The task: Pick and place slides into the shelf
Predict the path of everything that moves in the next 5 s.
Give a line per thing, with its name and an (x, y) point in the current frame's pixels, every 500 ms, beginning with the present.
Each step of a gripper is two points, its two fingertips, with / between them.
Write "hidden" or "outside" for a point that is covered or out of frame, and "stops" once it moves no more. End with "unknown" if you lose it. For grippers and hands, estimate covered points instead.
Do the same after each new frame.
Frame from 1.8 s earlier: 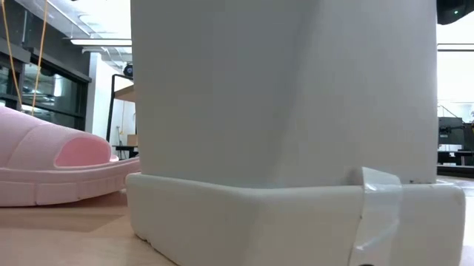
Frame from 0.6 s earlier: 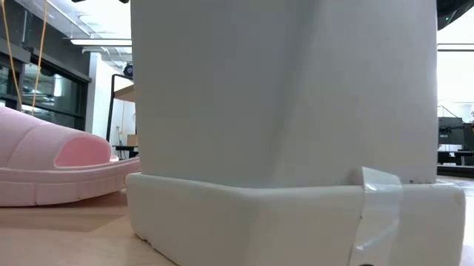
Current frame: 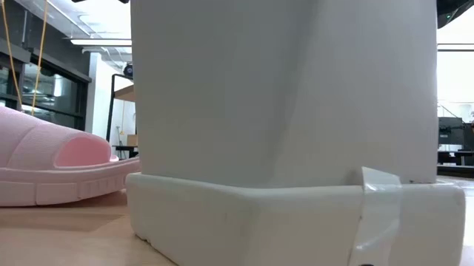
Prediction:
left gripper: (76, 1)/(125, 3) (75, 2)/(125, 3) (73, 2)/(123, 4) (73, 2)/(123, 4) (73, 2)/(123, 4) (75, 2)/(123, 5) (77, 2)/(123, 5) (80, 1)/(124, 5) (83, 0)/(126, 4) (86, 0)/(130, 4) (87, 0)/(132, 5)

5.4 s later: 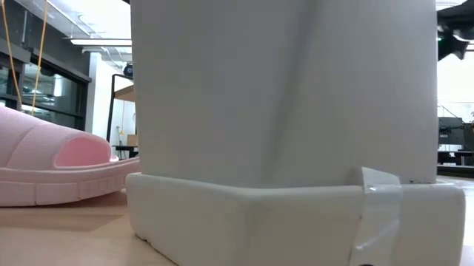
left gripper: (87, 0)/(133, 5) (87, 0)/(133, 7) (87, 0)/(133, 8) (84, 0)/(131, 9) (80, 0)/(127, 10) (80, 0)/(127, 10) (78, 0)/(126, 11) (73, 1)/(124, 13) (69, 1)/(122, 14) stops
right gripper: (370, 96)/(411, 100) (375, 112)/(415, 115) (379, 127)/(420, 131) (383, 141)/(424, 145) (388, 153)/(429, 157) (393, 162)/(432, 166) (393, 164)/(428, 168) (394, 164)/(419, 167) (396, 164)/(411, 166) (396, 164)/(407, 166) (396, 161)/(407, 163)

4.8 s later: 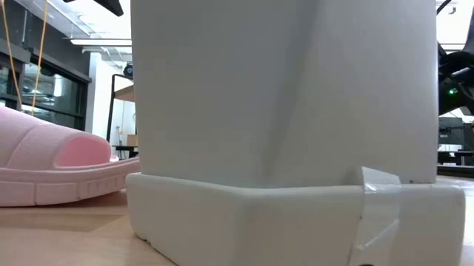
right gripper: (396, 164)/(407, 166) (395, 157)/(406, 159) (393, 133)/(404, 135) (383, 108)/(394, 111) (373, 84)/(384, 86) (363, 59)/(374, 61) outside outside outside outside outside

